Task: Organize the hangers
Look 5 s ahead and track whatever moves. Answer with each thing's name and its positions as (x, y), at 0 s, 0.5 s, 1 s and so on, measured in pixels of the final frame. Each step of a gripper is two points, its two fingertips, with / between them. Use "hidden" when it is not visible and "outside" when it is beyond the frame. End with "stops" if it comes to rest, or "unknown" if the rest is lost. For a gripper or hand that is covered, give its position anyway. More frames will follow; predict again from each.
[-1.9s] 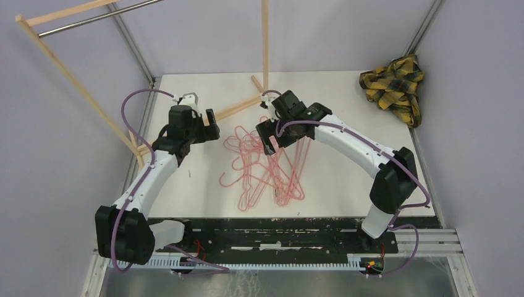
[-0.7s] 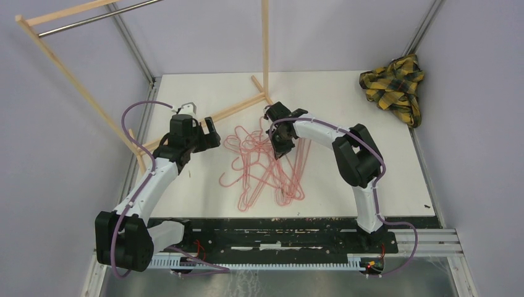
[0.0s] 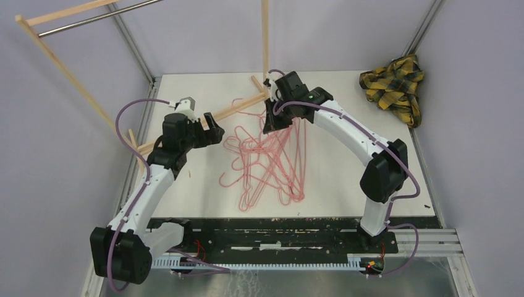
pink wire hanger: (265, 135) (256, 112) (246, 96) (261, 91) (261, 94) (254, 96) (221, 82) (203, 51) (198, 38) (201, 28) (220, 27)
robot's left gripper: (203, 134)/(223, 130) (234, 129)/(249, 131) (242, 138)/(257, 139) (242, 114)/(257, 120) (239, 135)/(256, 138) (251, 137)/(257, 138) (233, 137)/(233, 137) (213, 96)/(213, 96) (213, 91)/(213, 91) (215, 81)/(215, 81) (230, 81)/(230, 81)
robot's right gripper: (265, 131)/(265, 131) (240, 109)/(240, 109) (233, 96)/(233, 96) (246, 102)/(246, 102) (249, 100)/(249, 100) (241, 98)/(241, 98) (251, 104)/(264, 107) (282, 111)/(300, 112) (288, 109)/(305, 110) (292, 108)/(309, 110) (296, 109)/(312, 112)

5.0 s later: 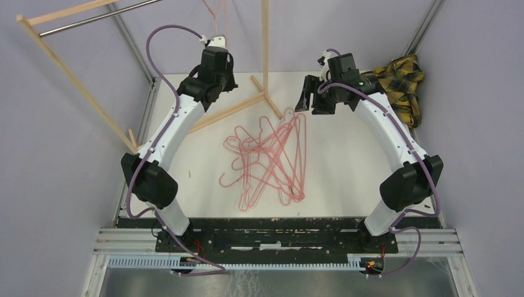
pink wire hanger: (221, 27) (237, 29) (237, 30) (237, 31) (237, 35) (237, 35) (238, 35) (240, 35) (243, 32) stops
pink wire hanger: (278, 162) (278, 162) (278, 162) (278, 162) (278, 162) (278, 162) (277, 162) (275, 162) (272, 154) (271, 157) (271, 160)
robot's left gripper: (232, 81)/(232, 81) (255, 74)/(255, 74) (257, 75)/(262, 75) (240, 85)/(264, 87) (221, 105)/(246, 109) (196, 118)/(221, 119) (197, 129)/(220, 129) (195, 131)/(219, 130) (199, 130)/(222, 130) (203, 129)/(226, 130) (205, 131)/(227, 132)
robot's right gripper: (296, 109)/(312, 112) (297, 109)/(312, 112) (296, 109)/(312, 112) (295, 118)/(311, 121) (276, 139)/(291, 139) (272, 143)/(283, 143) (269, 150)/(278, 150) (271, 152)/(274, 152) (269, 141)/(269, 141) (260, 139)/(263, 140) (259, 143)/(263, 144)

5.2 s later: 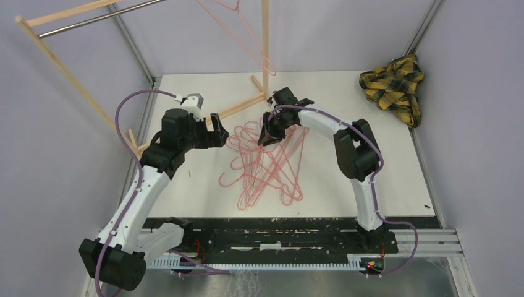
pink wire hanger: (271, 161) (273, 161) (267, 139) (260, 120) (249, 111) (242, 106) (212, 96) (172, 73) (176, 60) (184, 47) (189, 33)
robot's left gripper: (206, 133)/(227, 133) (205, 134)/(227, 134) (211, 133)/(232, 135) (229, 134)/(245, 137) (233, 142)/(247, 145) (241, 145)/(244, 145) (222, 146)/(222, 146) (189, 108)/(189, 108) (197, 112)/(197, 112) (200, 99)/(200, 99) (198, 85)/(198, 85)
robot's right gripper: (259, 144)/(264, 145) (263, 148)/(266, 149) (266, 141)/(266, 141) (250, 111)/(250, 111) (232, 102)/(232, 102) (229, 104)/(229, 104) (249, 128)/(259, 133) (280, 140)/(294, 140) (283, 143)/(296, 143) (284, 140)/(297, 141) (285, 139)/(297, 140)

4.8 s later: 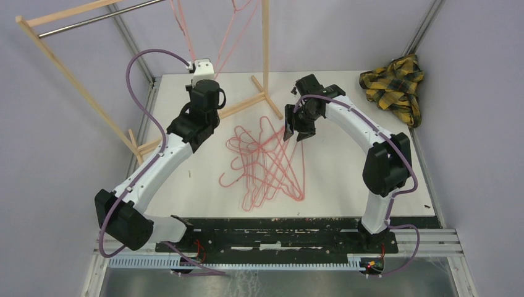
pink wire hanger: (234, 30) (240, 26) (240, 33) (250, 33) (261, 33) (255, 31) (262, 27) (249, 30) (253, 29) stops
pink wire hanger: (189, 38) (189, 27) (220, 29) (240, 29) (250, 31) (243, 32) (248, 34) (237, 32) stops
pink wire hanger: (265, 163) (265, 163) (265, 163) (265, 163) (265, 163) (265, 163) (265, 163) (265, 163) (267, 165) (262, 136) (256, 120)
robot's left gripper: (201, 93)/(201, 93) (203, 81)/(203, 81) (225, 80)/(225, 80) (245, 72)/(245, 72) (252, 74)/(259, 75) (236, 81)/(259, 86) (224, 115)/(246, 122) (219, 134)/(241, 141) (222, 142)/(243, 148) (233, 143)/(251, 151) (242, 146)/(258, 152)
robot's right gripper: (285, 139)/(297, 140) (285, 139)/(297, 140) (286, 137)/(298, 139) (287, 138)/(299, 140) (287, 138)/(299, 140) (285, 138)/(298, 140) (260, 149)/(269, 149) (263, 158)/(270, 158) (263, 163)/(263, 163) (255, 136)/(255, 136) (241, 122)/(241, 122)

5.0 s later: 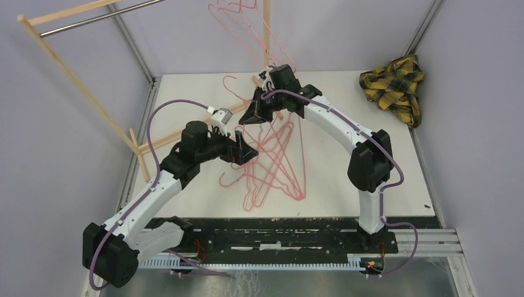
pink wire hanger: (255, 120) (252, 115) (224, 103) (200, 60) (190, 33) (202, 28) (229, 31) (232, 31) (230, 34) (234, 34) (235, 32)
robot's left gripper: (241, 146)/(257, 152) (253, 151)/(253, 151) (225, 146)/(225, 146) (193, 108)/(193, 108) (200, 89)/(200, 89) (206, 82)/(206, 82) (232, 78)/(232, 78) (238, 81)/(252, 82) (231, 102)/(254, 106) (226, 137)/(247, 142) (226, 142)/(247, 145)
robot's right gripper: (241, 122)/(241, 122) (238, 117)/(239, 118) (278, 131)/(292, 135) (292, 139)/(310, 139) (294, 139)/(313, 138) (297, 137)/(316, 137) (297, 138)/(315, 138) (296, 139)/(314, 139) (291, 140)/(308, 140) (270, 156)/(281, 154) (274, 158)/(279, 157)

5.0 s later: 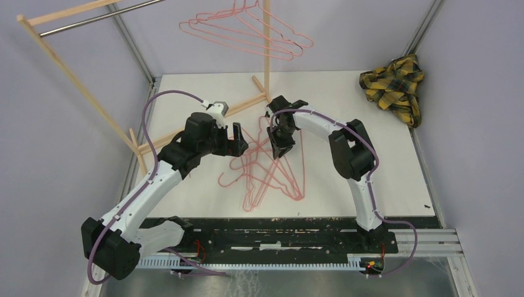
pink wire hanger: (292, 154) (291, 155) (286, 155) (266, 151) (265, 148) (265, 160) stops
pink wire hanger: (259, 167) (259, 168) (258, 168) (258, 163) (257, 160) (255, 163) (254, 163) (252, 162) (244, 148) (241, 144) (242, 135)
robot's left gripper: (226, 142)/(247, 145) (227, 143)/(248, 146) (227, 143)/(248, 146) (241, 149)/(258, 153) (247, 158)/(264, 160) (238, 166)/(256, 168) (232, 169)/(251, 171) (230, 170)/(249, 171) (233, 168)/(251, 169) (239, 164)/(255, 163) (243, 157)/(243, 157)
robot's right gripper: (274, 158)/(279, 157) (278, 159)/(278, 159) (274, 153)/(274, 153) (259, 130)/(259, 130) (250, 120)/(251, 120) (246, 157)/(251, 157) (246, 165)/(251, 164) (248, 162)/(249, 162) (237, 148)/(237, 148) (232, 145)/(232, 145) (233, 145)/(233, 145)

